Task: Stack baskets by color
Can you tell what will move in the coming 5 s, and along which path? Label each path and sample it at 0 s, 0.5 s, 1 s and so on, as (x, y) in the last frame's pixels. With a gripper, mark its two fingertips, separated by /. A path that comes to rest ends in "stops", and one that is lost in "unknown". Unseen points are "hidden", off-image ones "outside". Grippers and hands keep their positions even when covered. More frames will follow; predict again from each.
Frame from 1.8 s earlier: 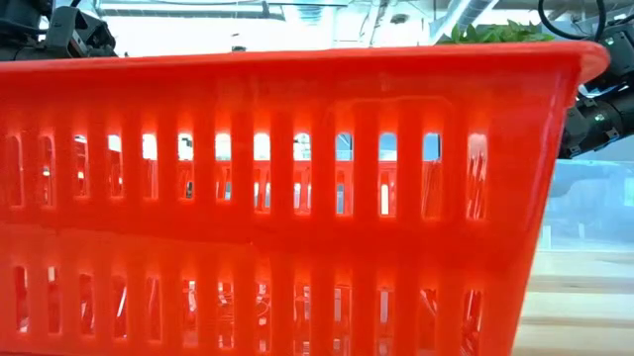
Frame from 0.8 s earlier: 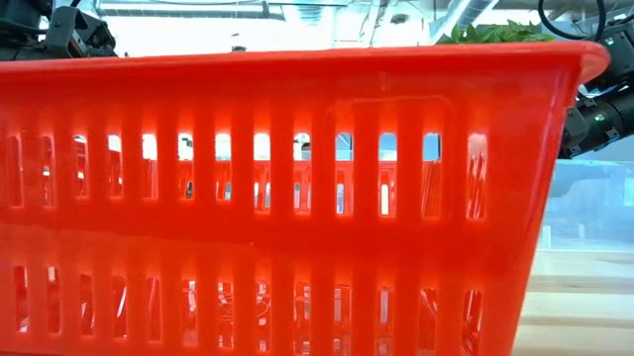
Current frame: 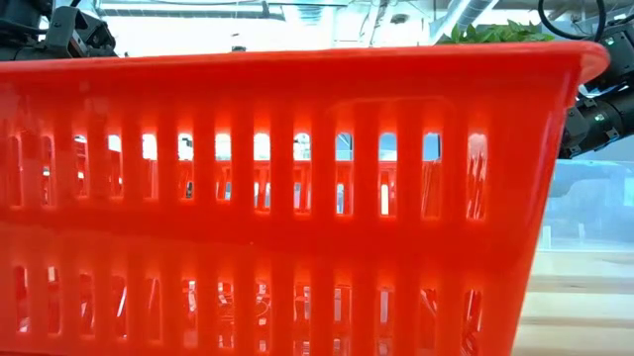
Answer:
left gripper: (127, 67)/(127, 67) (130, 66)/(130, 66) (170, 46)/(170, 44) (165, 9)/(163, 6) (189, 17)/(187, 11) (172, 30)/(189, 16) (165, 63)/(183, 52) (166, 93)/(187, 81) (165, 101)/(185, 91) (160, 101)/(180, 92) (154, 102)/(175, 93)
right gripper: (515, 141)/(515, 141) (515, 142)/(515, 142) (490, 105)/(490, 105) (475, 69)/(475, 69) (447, 76)/(457, 80) (421, 99)/(445, 107) (413, 117)/(445, 124) (430, 156)/(463, 161) (438, 180)/(469, 184) (433, 186)/(460, 191) (401, 166)/(421, 171)

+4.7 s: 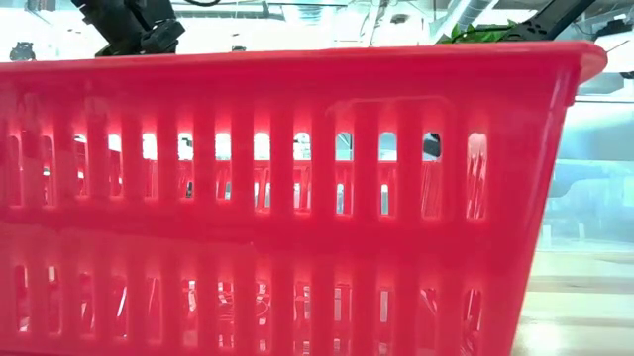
left gripper: (155, 102)/(175, 93) (154, 102)/(175, 93) (154, 90)/(180, 79) (147, 70)/(172, 60) (139, 65)/(164, 56) (131, 77)/(163, 68) (126, 103)/(163, 99) (136, 133)/(178, 129) (145, 152)/(186, 147) (146, 159)/(183, 153) (149, 166)/(164, 164)
right gripper: (426, 185)/(450, 190) (384, 153)/(401, 158) (333, 127)/(349, 132) (255, 127)/(269, 132) (175, 150)/(189, 155) (150, 162)/(166, 166) (154, 163)/(168, 168) (156, 164)/(169, 168) (156, 164)/(169, 168) (156, 164)/(169, 168) (157, 161)/(175, 168)

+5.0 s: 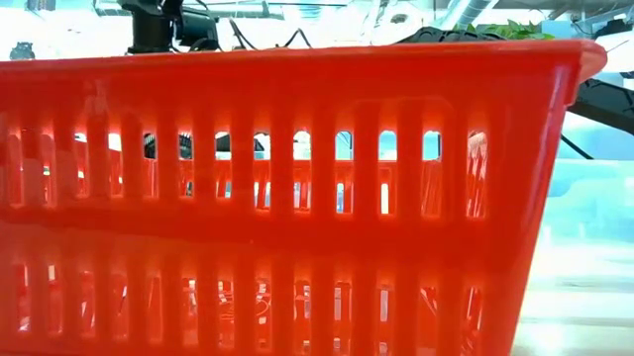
left gripper: (149, 166)/(164, 164) (149, 163)/(163, 161) (132, 170)/(147, 169) (122, 174)/(138, 173) (122, 173)/(138, 172) (126, 172)/(141, 171) (140, 172)/(154, 171) (139, 178)/(153, 178) (138, 190)/(152, 190) (137, 193)/(151, 193) (110, 206)/(126, 206)
right gripper: (157, 161)/(175, 168) (193, 143)/(212, 162) (252, 79)/(267, 96) (293, 38)/(303, 55) (301, 34)/(306, 53) (302, 35)/(308, 54) (308, 43)/(320, 59) (312, 48)/(327, 61) stops

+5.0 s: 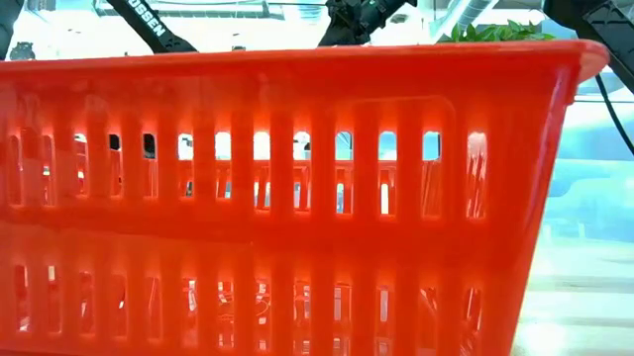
left gripper: (110, 206)/(126, 206) (112, 200)/(131, 200) (114, 195)/(137, 195) (109, 203)/(136, 203) (111, 199)/(148, 199) (147, 154)/(185, 152) (191, 108)/(218, 104) (236, 75)/(239, 70) (269, 44)/(264, 38) (285, 26)/(280, 20) (286, 28)/(281, 23)
right gripper: (315, 51)/(329, 64) (314, 51)/(328, 64) (313, 50)/(327, 63) (315, 51)/(329, 64) (314, 51)/(328, 63) (325, 55)/(341, 65) (360, 55)/(377, 62) (424, 45)/(442, 52) outside outside (627, 99)/(632, 104)

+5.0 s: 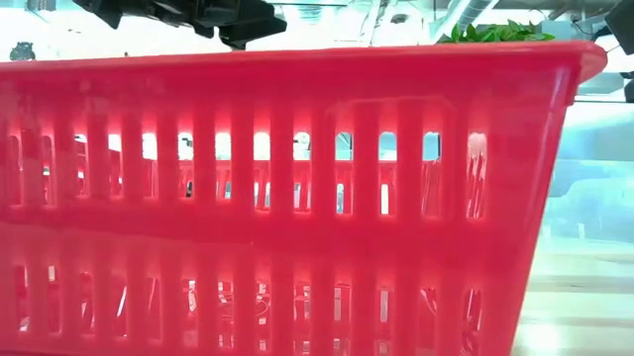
clear plastic bin: (588, 206) (588, 206) (587, 206) (586, 206) (565, 176) (445, 111) (345, 91) (307, 91) (319, 124) (334, 154) (339, 169)
left gripper: (286, 28)/(281, 23) (286, 33)/(281, 28) (270, 40)/(265, 35) (255, 46)/(250, 42) (248, 40)/(243, 36) (232, 30)/(228, 26) (219, 36)/(219, 29) (199, 35)/(201, 27) stops
right gripper: (627, 99)/(632, 104) (602, 90)/(630, 101) (590, 146)/(621, 159) (579, 202)/(611, 217) (559, 185)/(573, 191) (440, 108)/(449, 113) (329, 81)/(338, 84) (280, 78)/(288, 81) (299, 102)/(308, 105) (320, 121)/(331, 124) (312, 119)/(337, 123)

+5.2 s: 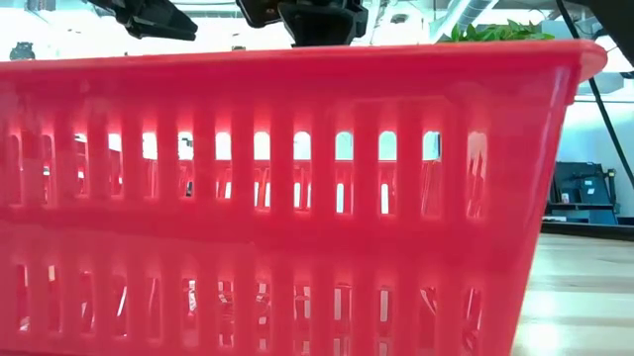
clear plastic bin: (342, 178) (342, 178) (342, 178) (323, 179) (305, 180) (295, 182) stops
left gripper: (194, 39)/(196, 29) (193, 42)/(195, 32) (192, 43)/(195, 33) (191, 45)/(195, 35) (189, 49)/(193, 38) (182, 59)/(186, 48) (162, 75)/(168, 65) (134, 80)/(142, 69) (93, 90)/(104, 80) (65, 104)/(79, 94) (65, 115)/(79, 105)
right gripper: (302, 116)/(339, 120) (380, 90)/(415, 95) (423, 123)/(459, 127) (405, 130)/(439, 134) (388, 135)/(419, 139) (383, 122)/(411, 128) (417, 86)/(443, 95) (416, 75)/(439, 84) stops

